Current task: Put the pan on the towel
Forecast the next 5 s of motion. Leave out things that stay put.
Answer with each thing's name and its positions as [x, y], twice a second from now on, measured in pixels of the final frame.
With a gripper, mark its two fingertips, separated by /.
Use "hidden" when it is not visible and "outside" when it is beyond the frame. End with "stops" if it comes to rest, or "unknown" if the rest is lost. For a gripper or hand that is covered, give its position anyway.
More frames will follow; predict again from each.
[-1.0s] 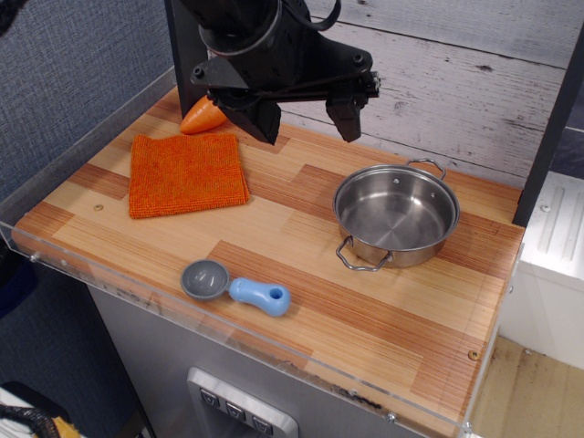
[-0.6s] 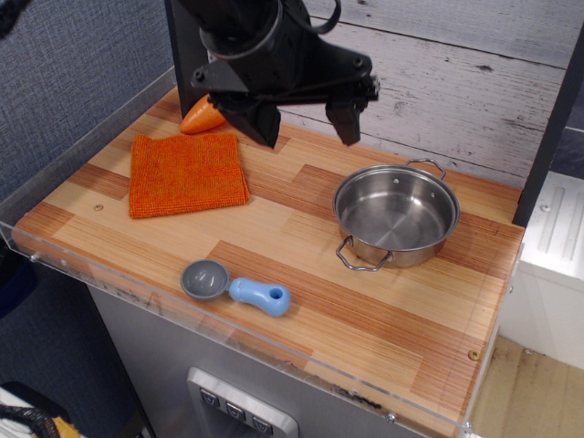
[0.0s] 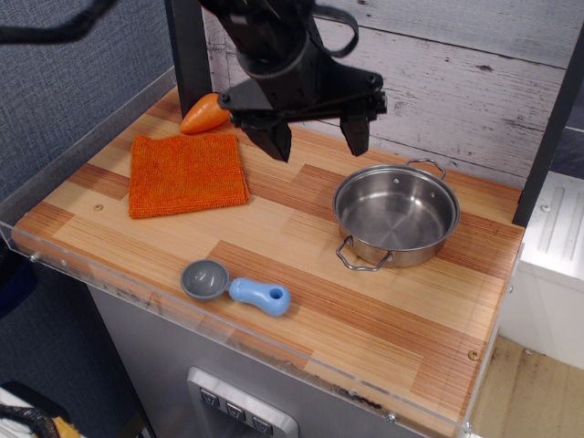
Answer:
steel pan with two handles: [396, 215] [396, 215] [402, 217] [416, 221] [380, 191] [332, 154] [284, 116] [230, 117] [181, 133] [175, 153] [171, 163]
black robot gripper: [284, 162]/[359, 155] [304, 196]/[374, 192] [325, 221]/[379, 219] [351, 233]/[370, 230] [317, 209]/[330, 206] [268, 176]/[282, 172] [220, 142]/[235, 138] [174, 144]/[187, 139] [129, 160]/[143, 151] [128, 182]/[141, 171] [121, 203]/[150, 184]

